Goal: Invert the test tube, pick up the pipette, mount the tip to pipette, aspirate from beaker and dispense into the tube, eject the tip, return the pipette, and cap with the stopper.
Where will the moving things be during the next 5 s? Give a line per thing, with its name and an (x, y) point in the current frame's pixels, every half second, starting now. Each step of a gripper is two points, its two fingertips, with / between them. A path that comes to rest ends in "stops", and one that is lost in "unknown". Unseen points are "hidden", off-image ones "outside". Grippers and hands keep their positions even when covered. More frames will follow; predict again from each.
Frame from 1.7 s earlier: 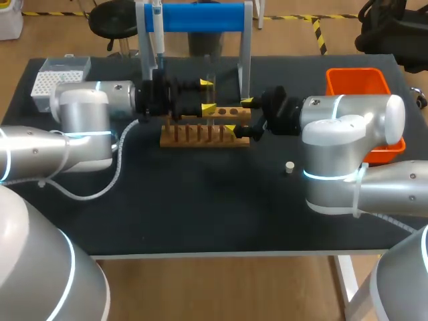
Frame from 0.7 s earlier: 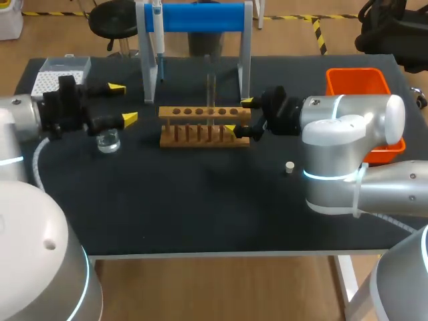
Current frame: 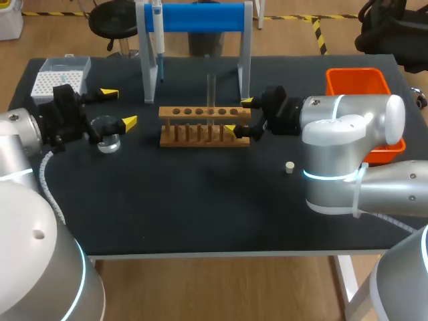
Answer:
robot's left gripper: (119, 94)/(135, 117) (63, 99)/(86, 118) (32, 97)/(59, 111) (33, 90)/(61, 100) (34, 84)/(62, 91) (43, 80)/(69, 86) (44, 80)/(71, 85) (44, 80)/(71, 85) (44, 80)/(71, 85) (44, 76)/(71, 82) (47, 75)/(74, 81)

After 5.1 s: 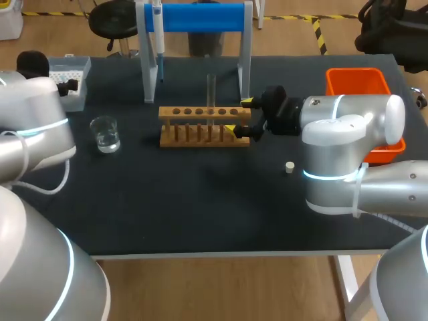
robot's left gripper: (48, 75)/(75, 81) (48, 72)/(74, 78) (57, 73)/(69, 76) (57, 74)/(69, 76) (57, 74)/(69, 77) (58, 73)/(70, 76) (58, 74)/(70, 76) (59, 74)/(69, 76) (63, 75)/(65, 76) (63, 74)/(65, 75) (62, 72)/(64, 72)

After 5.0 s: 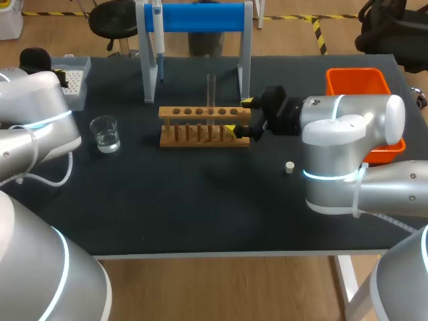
blue pipette tip: hidden hidden hidden hidden hidden hidden (94, 64) (117, 67) (146, 71) (174, 76) (185, 79)
robot's left gripper: (62, 72)/(64, 72) (61, 70)/(63, 70) (59, 66)/(61, 66) (58, 61)/(60, 61) (63, 55)/(65, 56) (64, 55)/(66, 56) (84, 52)/(85, 54) (126, 59)/(127, 61) (160, 65)/(161, 67) (180, 61)/(180, 63) (192, 65)/(192, 67)

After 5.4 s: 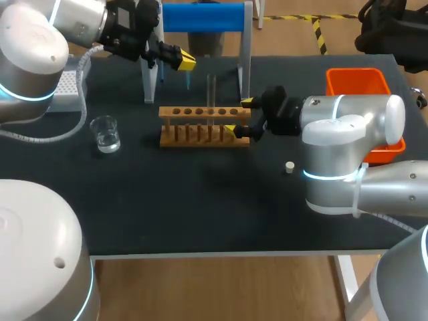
robot's right gripper: (225, 128)/(239, 106) (225, 128)/(239, 106) (229, 118)/(240, 96) (245, 118)/(249, 94) (236, 116)/(237, 91) (221, 108)/(221, 84) (201, 101)/(202, 77) (186, 95)/(189, 71) (177, 90)/(179, 69) (174, 84)/(175, 71) (175, 80)/(175, 72)

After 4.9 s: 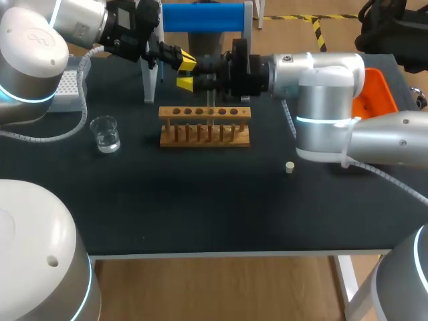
blue pipette tip: (188, 78) hidden (205, 81) (238, 86) (289, 96) (320, 106) (326, 109) stops
robot's left gripper: (195, 63)/(195, 64) (195, 62)/(195, 64) (194, 59)/(196, 68) (192, 53)/(198, 74) (192, 53)/(198, 74) (192, 53)/(198, 74) (192, 53)/(198, 74) (192, 53)/(198, 74) (165, 41)/(176, 60) (140, 28)/(162, 44) (134, 27)/(163, 36)
robot's right gripper: (174, 81)/(175, 72) (175, 77)/(175, 75) (180, 79)/(180, 78) (221, 91)/(221, 89) (276, 99)/(276, 98) (308, 110)/(308, 109) (310, 113)/(310, 112) stops

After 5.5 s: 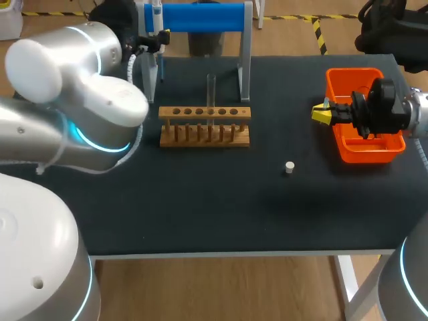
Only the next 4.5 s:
robot's left gripper: (135, 25)/(166, 31) (139, 23)/(171, 27) (141, 21)/(173, 25) (143, 21)/(168, 23) (148, 17)/(164, 19) (149, 16)/(164, 18) (151, 17)/(167, 18) (151, 16)/(167, 18) (154, 17)/(162, 17) (153, 11)/(161, 12)

